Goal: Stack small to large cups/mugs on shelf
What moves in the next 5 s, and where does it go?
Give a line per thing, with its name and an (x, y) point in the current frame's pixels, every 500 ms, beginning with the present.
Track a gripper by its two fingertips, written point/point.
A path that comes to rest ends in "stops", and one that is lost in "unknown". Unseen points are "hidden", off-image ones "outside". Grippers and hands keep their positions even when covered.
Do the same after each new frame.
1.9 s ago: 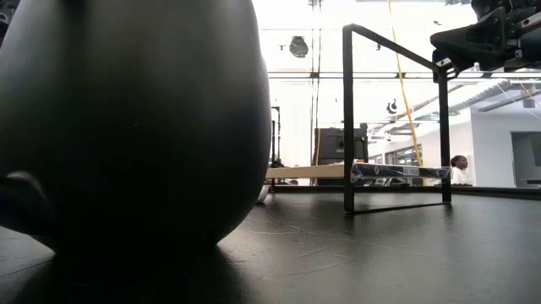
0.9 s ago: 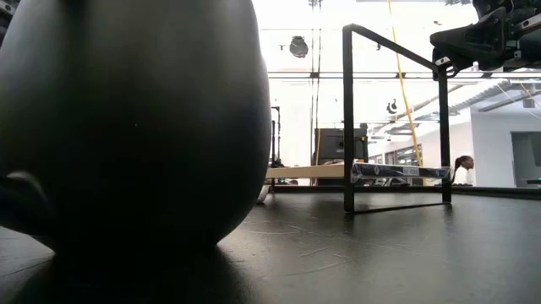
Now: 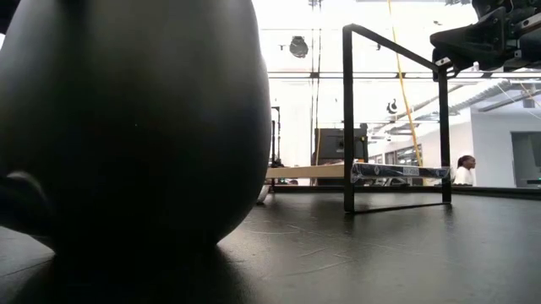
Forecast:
black ceramic mug: (132, 122) (132, 122) (132, 122) (132, 122) (132, 122) (132, 122) (132, 122) (132, 122) (128, 117) (123, 110) (118, 103)

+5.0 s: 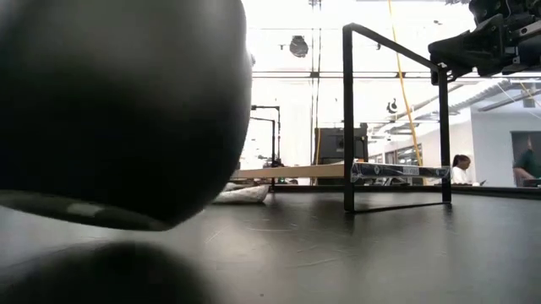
black ceramic mug: (118, 103) (127, 69) (137, 35) (136, 20) (122, 30) (135, 42) (173, 48) (202, 59) (223, 88) (241, 111) (247, 113)
left gripper: outside outside outside outside outside outside (164, 16)/(171, 19) (198, 35)/(204, 38) (223, 69)/(229, 70) (244, 96)/(250, 97) (249, 98)/(255, 99)

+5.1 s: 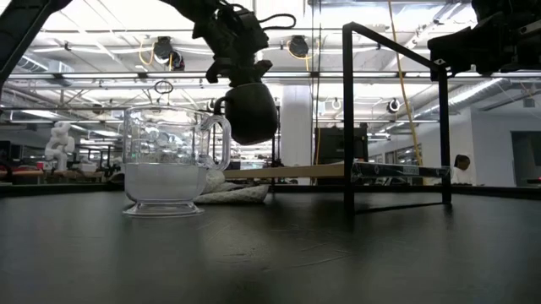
black ceramic mug: (249, 113) (241, 134) (241, 139) (243, 140) (244, 140) (247, 141) stops
left gripper: (250, 99)/(256, 100) (244, 119)/(250, 119) (245, 125)/(251, 125) (248, 126)/(254, 126) (250, 127)/(256, 127) (250, 127)/(261, 127) (252, 127)/(265, 127) (258, 118)/(268, 116) (253, 84)/(260, 82) (232, 35)/(239, 27) (209, 22)/(221, 3)

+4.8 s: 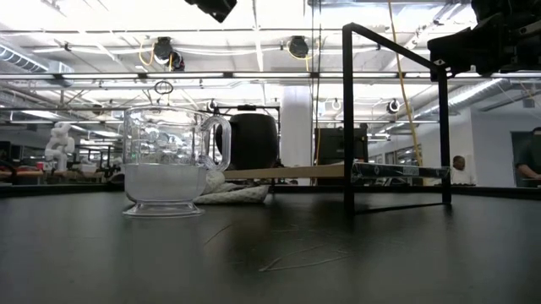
left gripper: (221, 21)/(233, 4) (192, 23)/(204, 2) (171, 32)/(181, 5) (153, 42)/(160, 10) (142, 45)/(148, 9) (137, 44)/(144, 7) (134, 44)/(141, 7) (130, 45)/(138, 7) outside outside outside
right gripper: (428, 43)/(430, 57) (428, 43)/(430, 57) (428, 43)/(430, 57) (428, 43)/(430, 57) (432, 30)/(431, 54) (438, 23)/(436, 55) (443, 26)/(444, 59) (449, 29)/(451, 63) (450, 26)/(453, 61) stops

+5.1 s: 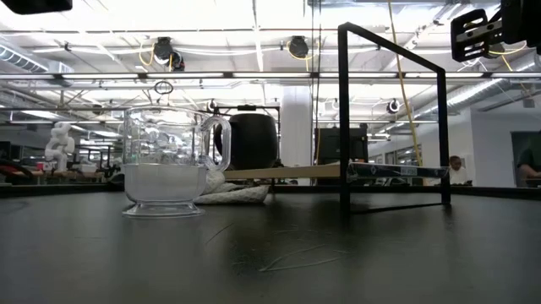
right gripper: (452, 23)/(454, 58) (452, 23)/(454, 58) (452, 23)/(454, 59) (452, 24)/(454, 60) (452, 27)/(455, 64) (451, 32)/(456, 68) stops

